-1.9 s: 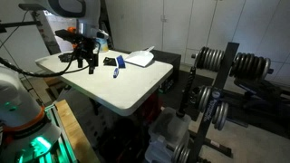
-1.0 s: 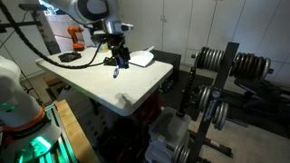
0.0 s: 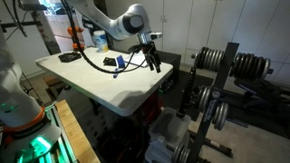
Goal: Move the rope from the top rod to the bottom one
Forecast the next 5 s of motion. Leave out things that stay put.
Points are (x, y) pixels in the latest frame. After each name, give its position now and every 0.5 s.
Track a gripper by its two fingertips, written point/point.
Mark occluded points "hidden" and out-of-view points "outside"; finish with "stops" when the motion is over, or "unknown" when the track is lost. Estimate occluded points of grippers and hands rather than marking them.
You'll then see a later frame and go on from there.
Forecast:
gripper: (159, 72)/(153, 70) (165, 70)/(158, 69) (179, 67)/(174, 67) (188, 67)/(183, 66) (194, 67)/(189, 65) (198, 67)/(193, 65) (197, 69)/(194, 67) (197, 67)/(192, 65) (195, 67)/(190, 65) (195, 68)/(191, 66) (196, 66)/(193, 64)

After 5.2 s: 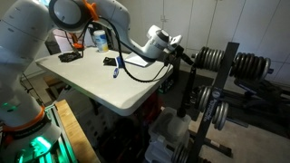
black rope with metal clip: (187, 90) (188, 90) (187, 90) (183, 95) (179, 103) stops
gripper: (196, 66)/(194, 64) (197, 66)/(196, 65) (196, 66)/(195, 65) (192, 62)/(190, 62) (187, 56)/(186, 55) (187, 55)/(185, 54) (185, 59)/(183, 58) (181, 67)/(180, 66) (179, 72)/(174, 70) (176, 74)/(169, 72) (171, 72)/(164, 69)

